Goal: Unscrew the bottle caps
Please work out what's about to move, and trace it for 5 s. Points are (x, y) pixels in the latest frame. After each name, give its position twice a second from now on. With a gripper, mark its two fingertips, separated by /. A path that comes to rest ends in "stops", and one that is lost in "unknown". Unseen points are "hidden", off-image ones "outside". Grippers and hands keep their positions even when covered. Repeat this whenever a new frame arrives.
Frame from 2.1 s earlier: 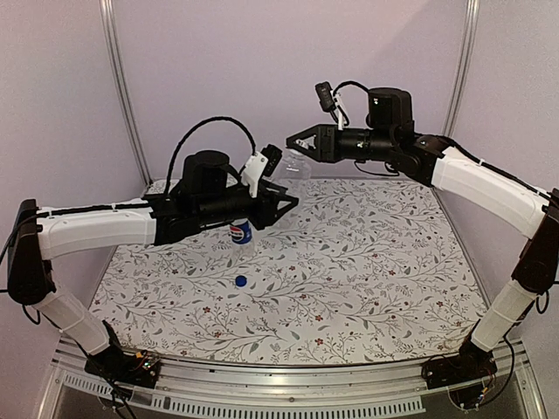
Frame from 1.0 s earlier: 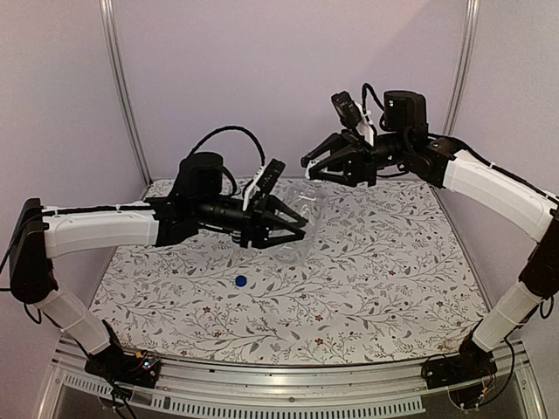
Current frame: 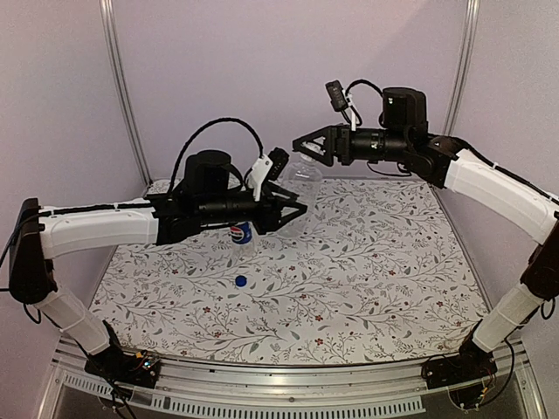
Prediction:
clear unlabeled plastic bottle: (298, 194) (294, 192) (299, 202) (304, 214) (304, 214) (302, 205) (299, 197) (297, 196) (296, 196) (300, 205) (304, 215)
white bottle cap: (310, 150) (309, 152) (315, 157) (320, 166) (320, 166) (317, 160) (312, 155) (311, 154) (307, 155) (314, 160) (320, 166)
robot's left gripper: (297, 199)/(305, 209) (292, 197)/(302, 207) (295, 199)/(304, 209) (308, 219)/(308, 230) (308, 219)/(307, 229) (303, 208)/(307, 217) (298, 203)/(305, 212) (295, 201)/(303, 210) (293, 201)/(302, 210) (307, 214)/(307, 225) (309, 226)/(305, 236)
robot's right gripper: (294, 145)/(306, 141) (292, 152)/(301, 149) (297, 153)/(301, 150) (317, 174)/(311, 166) (320, 176)/(311, 164) (315, 164)/(313, 149) (307, 136)/(322, 137) (298, 150)/(310, 151) (301, 152)/(306, 152) (315, 162)/(313, 156) (324, 173)/(316, 166)

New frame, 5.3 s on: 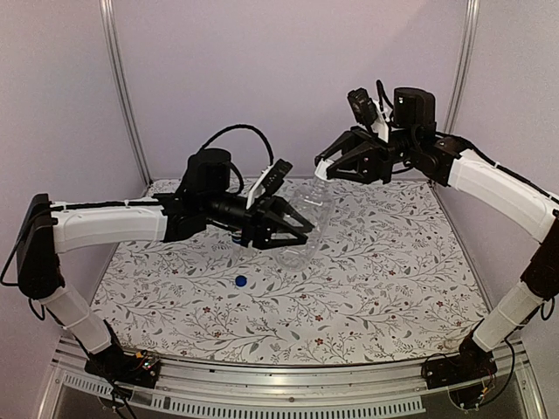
clear unlabeled plastic bottle: (307, 221) (307, 218) (302, 200) (283, 178) (273, 168) (268, 163) (267, 164) (266, 164) (267, 164) (270, 166) (281, 180)
white bottle cap: (324, 170) (331, 156) (344, 139) (356, 172) (348, 231) (323, 268) (315, 275) (307, 280) stops
robot's left gripper: (310, 228)/(305, 238) (310, 225)/(305, 236) (305, 204)/(307, 215) (284, 178)/(290, 187) (272, 169)/(280, 177) (268, 166)/(277, 174) (267, 166)/(276, 174) (267, 167)/(276, 174) (268, 167)/(276, 174) (270, 169)/(278, 177) (286, 188)/(292, 198)
robot's right gripper: (328, 171)/(319, 164) (330, 160)/(323, 154) (340, 129)/(341, 127) (352, 173)/(355, 171) (341, 232)/(346, 228) (315, 268)/(320, 264) (301, 276)/(307, 272) (301, 280)/(308, 275) (300, 283)/(315, 272) (302, 217)/(326, 199) (294, 141)/(313, 124)

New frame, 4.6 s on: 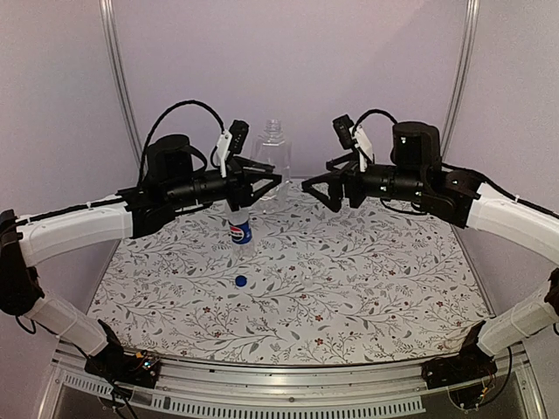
clear unlabeled plastic bottle: (272, 167) (285, 186) (286, 189) (287, 189) (308, 199) (309, 223) (305, 225) (304, 229) stops
robot's left gripper: (272, 170)/(279, 178) (288, 190)/(293, 200) (288, 193)/(293, 203) (287, 191)/(294, 206) (279, 179)/(297, 204) (247, 151)/(274, 171) stops
robot's right gripper: (303, 185)/(326, 167) (288, 148)/(304, 133) (285, 159)/(293, 152) (288, 155)/(294, 151) (307, 167)/(314, 162) (305, 200)/(312, 195) (301, 198)/(309, 193) (300, 208)/(308, 204) (299, 210)/(309, 204) (297, 213)/(313, 203) (297, 211)/(317, 198)

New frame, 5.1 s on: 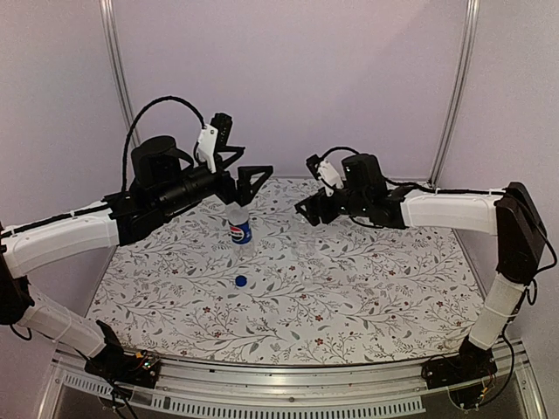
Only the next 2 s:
robot's left gripper: (242, 151)/(271, 169) (209, 138)/(243, 149) (158, 127)/(194, 130) (150, 160)/(183, 167) (148, 158)/(182, 166)
robot's right gripper: (297, 207)/(319, 193) (340, 164)/(372, 156) (371, 158)/(402, 154) (385, 166)/(417, 161) (387, 166)/(419, 160)

